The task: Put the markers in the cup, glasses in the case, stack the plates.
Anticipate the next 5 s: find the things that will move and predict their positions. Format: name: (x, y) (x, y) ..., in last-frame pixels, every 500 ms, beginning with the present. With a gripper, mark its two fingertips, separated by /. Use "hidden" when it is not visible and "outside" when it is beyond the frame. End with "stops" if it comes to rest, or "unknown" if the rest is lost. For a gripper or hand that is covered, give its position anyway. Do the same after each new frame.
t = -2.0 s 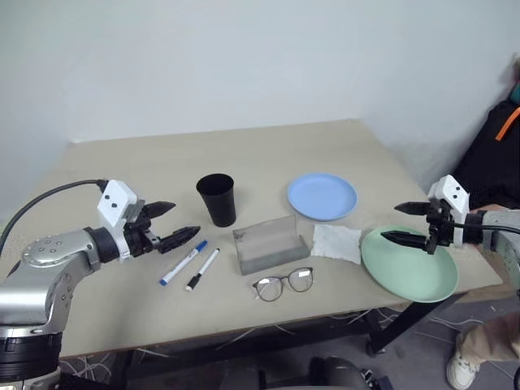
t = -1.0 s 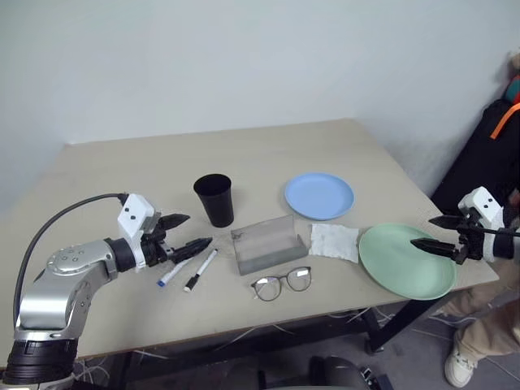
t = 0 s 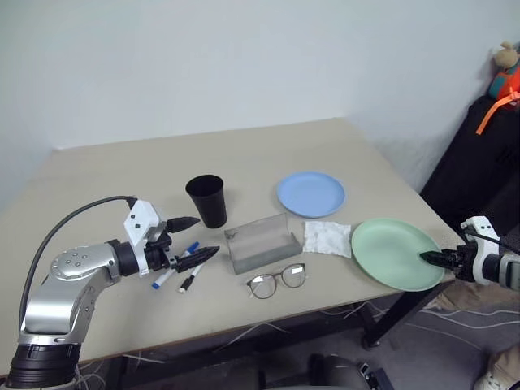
green plate: (398, 254) (382, 233) (352, 177) (330, 184) (308, 191) stops
black-capped marker: (195, 271) (192, 273) (189, 275) (190, 277) stops
right gripper: (426, 257)/(419, 255) (413, 222)/(409, 220) (384, 174)/(382, 173) (358, 174)/(356, 175) (332, 175)/(330, 178) (357, 193)/(340, 202) (336, 193)/(318, 210) (327, 194)/(310, 212) (335, 216)/(320, 234) (336, 227)/(324, 241) (334, 234)/(327, 242)

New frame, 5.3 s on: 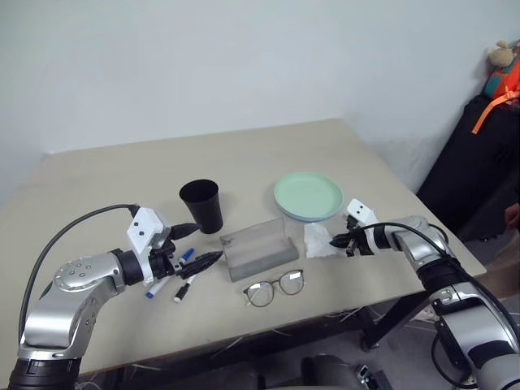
white tissue: (324, 241) (307, 189) (302, 194) (304, 199) stops
left gripper: (200, 226)/(223, 252) (201, 223)/(223, 249) (200, 224)/(223, 250) (215, 230)/(236, 257) (245, 245)/(258, 276) (261, 259)/(267, 292) (274, 270)/(275, 295) (283, 278)/(283, 295) (290, 273)/(290, 286) (291, 267)/(291, 281) (288, 268)/(288, 285)
right gripper: (332, 239)/(329, 243) (317, 186)/(314, 190) (309, 180)/(306, 183) (329, 174)/(316, 192) (335, 181)/(324, 205) (333, 202)/(331, 230) (339, 217)/(341, 247) (344, 221)/(346, 251) (344, 222)/(346, 253) (343, 224)/(345, 255) (342, 226)/(345, 256)

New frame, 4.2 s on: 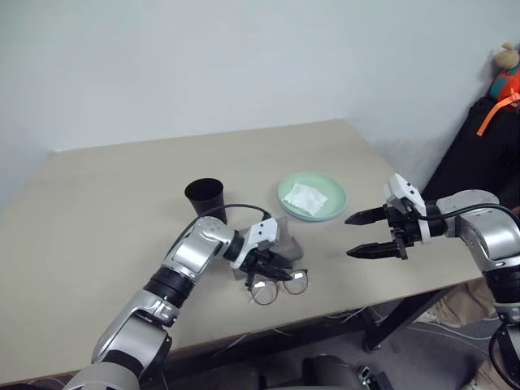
eyeglasses: (279, 288) (279, 288) (280, 288) (280, 288) (280, 288) (283, 291) (279, 283) (273, 273) (267, 264) stops
gray glasses case: (262, 249) (262, 249) (262, 249) (262, 249) (262, 249) (262, 249) (264, 250) (266, 252) (269, 253) stops
left gripper: (292, 266)/(292, 279) (290, 267)/(290, 282) (287, 268)/(287, 286) (288, 271)/(287, 290) (287, 280)/(287, 286) (287, 283)/(286, 287) (283, 277)/(281, 281) (276, 271)/(275, 275) (270, 265)/(268, 269) (271, 251)/(270, 255) (271, 233)/(270, 236)

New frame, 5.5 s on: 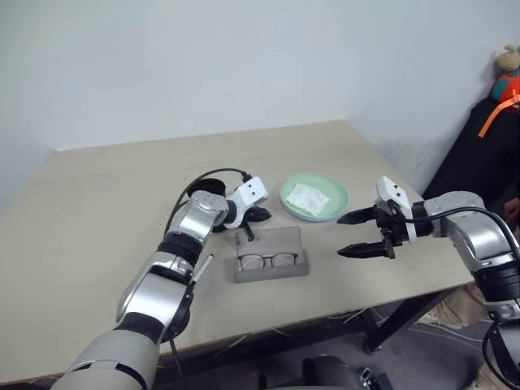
gray glasses case: (271, 255) (271, 262) (272, 269) (272, 271) stops
black-capped marker: (197, 277) (197, 277) (197, 277) (197, 277) (197, 277) (197, 277) (197, 277) (200, 280) (211, 268) (228, 137) (208, 137)
left gripper: (271, 214)/(271, 217) (277, 233)/(277, 237) (279, 250)/(279, 253) (262, 246)/(268, 251) (229, 243)/(247, 252) (201, 242)/(227, 253) (201, 259)/(226, 268) (209, 263)/(215, 266) (223, 246)/(228, 249) (227, 115)/(232, 118) (203, 115)/(209, 118)
right gripper: (336, 222)/(336, 252) (336, 221)/(336, 252) (336, 221)/(336, 252) (334, 221)/(335, 251) (332, 220)/(333, 251) (331, 219)/(331, 250) (331, 220)/(331, 250) (330, 221)/(331, 251) (331, 221)/(331, 251) (329, 220)/(330, 251) (338, 157)/(337, 185)

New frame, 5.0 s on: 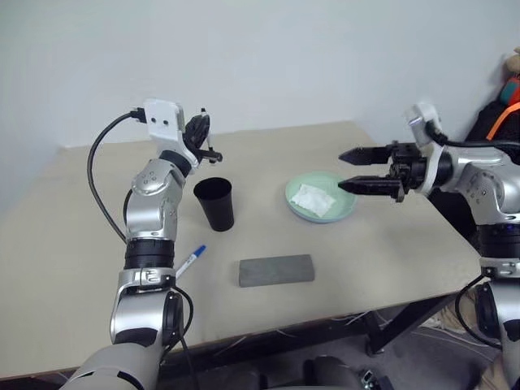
black-capped marker: (208, 137) (212, 157) (213, 168) hidden (211, 206) (211, 206) (211, 206) (211, 206) hidden hidden (215, 206)
blue-capped marker: (182, 269) (182, 269) (181, 269) (180, 270) (180, 270) (180, 270) (180, 270) (180, 271) (256, 241) (238, 207) (219, 173)
left gripper: (203, 115)/(209, 118) (207, 135)/(214, 136) (208, 145)/(222, 150) (208, 145)/(241, 158) (184, 214)/(210, 236) (188, 248)/(215, 262) (186, 253)/(207, 263) (189, 255)/(196, 260) (267, 223)/(271, 228) (244, 189)/(249, 193) (221, 155)/(227, 158)
right gripper: (338, 157)/(337, 185) (357, 121)/(357, 145) (358, 126)/(358, 149) (357, 127)/(357, 150) (356, 136)/(356, 158) (353, 136)/(353, 161) (352, 138)/(352, 163) (351, 138)/(351, 163) (349, 139)/(349, 163) (350, 143)/(349, 167) (350, 147)/(349, 171)

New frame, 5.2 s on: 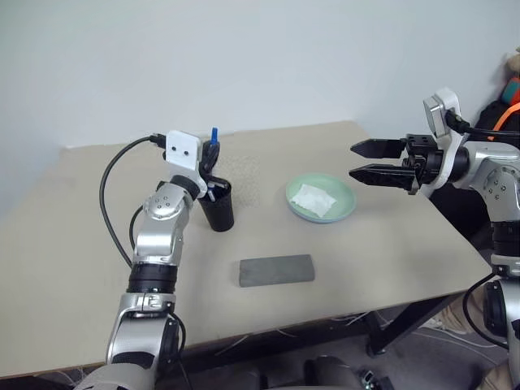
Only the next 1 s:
blue-capped marker: (212, 159) (214, 183) (216, 199)
left gripper: (211, 141)/(219, 144) (206, 155)/(229, 158) (203, 163)/(237, 167)

